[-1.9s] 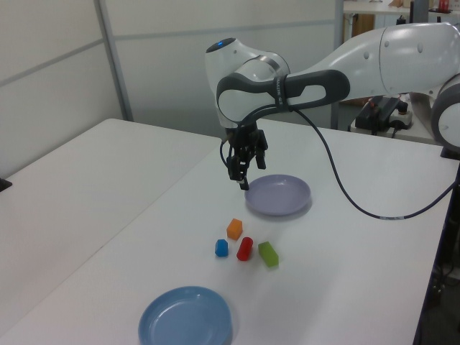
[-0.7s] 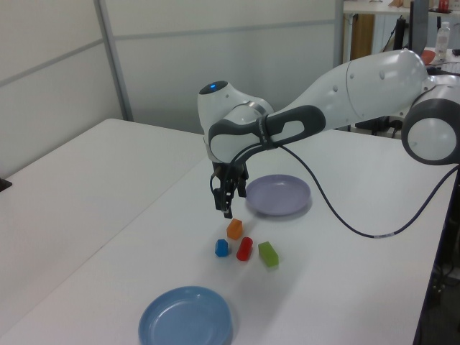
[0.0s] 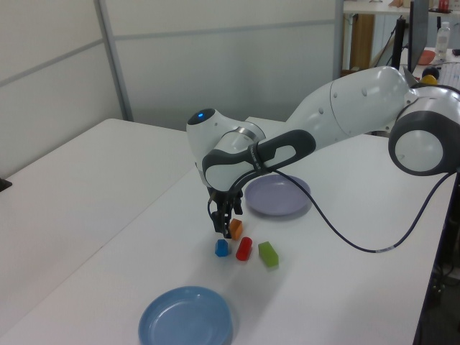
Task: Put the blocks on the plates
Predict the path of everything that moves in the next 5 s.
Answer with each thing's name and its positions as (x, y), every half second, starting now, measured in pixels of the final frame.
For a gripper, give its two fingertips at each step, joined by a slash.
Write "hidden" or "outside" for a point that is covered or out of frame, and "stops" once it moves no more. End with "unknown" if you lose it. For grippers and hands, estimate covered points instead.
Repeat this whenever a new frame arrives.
orange block: (234, 229) (234, 229) (236, 229) (214, 226) (193, 248) (181, 294) (183, 305) (185, 311) stops
gripper: (239, 215)/(229, 237) (243, 217)/(235, 237) (244, 224)/(239, 237) (230, 210)/(223, 223) (198, 245)/(192, 260) (189, 292)/(184, 311) (195, 294)/(188, 323) (212, 257)/(203, 289) (261, 215)/(240, 241) (274, 234)/(250, 256) (283, 241)/(260, 264)

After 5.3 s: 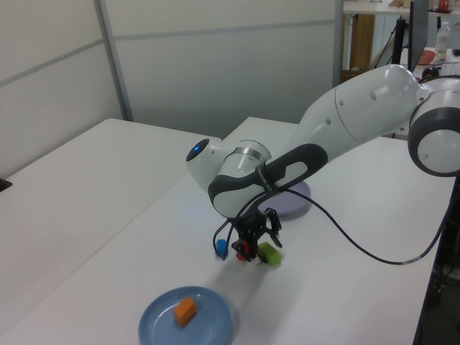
green block: (270, 254) (264, 244) (234, 237) (215, 274) (198, 316) (203, 327) stops
gripper: (280, 246)/(264, 263) (269, 244)/(261, 252) (239, 235)/(231, 243) (205, 266)/(197, 276) (201, 312)/(194, 325) (205, 317)/(198, 333) (205, 301)/(188, 337) (218, 235)/(205, 263) (223, 222)/(216, 248) (227, 235)/(219, 259) (226, 245)/(222, 256)

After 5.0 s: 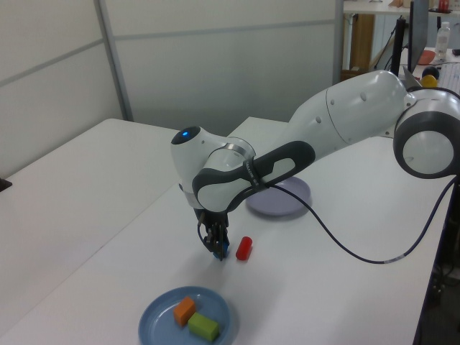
blue block: (221, 249) (224, 233) (245, 200) (269, 190) (273, 197) stops
gripper: (226, 245)/(222, 256) (226, 238)/(222, 247) (252, 192)/(246, 199) (277, 192)/(271, 199) (280, 194)/(271, 203) (277, 180)/(264, 197) (255, 199)/(248, 218) (240, 223)/(238, 244) (250, 231)/(245, 253) (254, 234)/(245, 257) (253, 241)/(247, 259)

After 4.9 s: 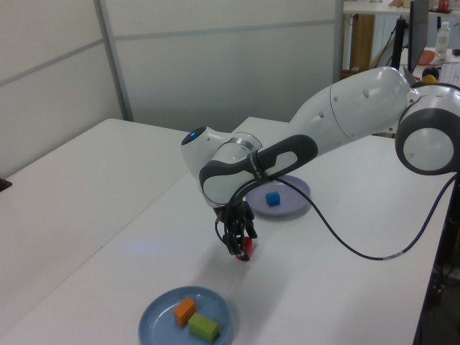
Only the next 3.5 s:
blue block: (273, 198) (273, 198) (273, 198) (277, 201) (284, 205) stops
red cylinder: (244, 249) (244, 247) (244, 211) (266, 184) (273, 186) (271, 188) (270, 188) (274, 189)
gripper: (254, 238)/(247, 260) (252, 242)/(246, 258) (250, 209)/(242, 223) (278, 176)/(267, 186) (283, 186)/(272, 196) (284, 178)/(268, 193) (269, 165)/(253, 180) (258, 162)/(243, 179)

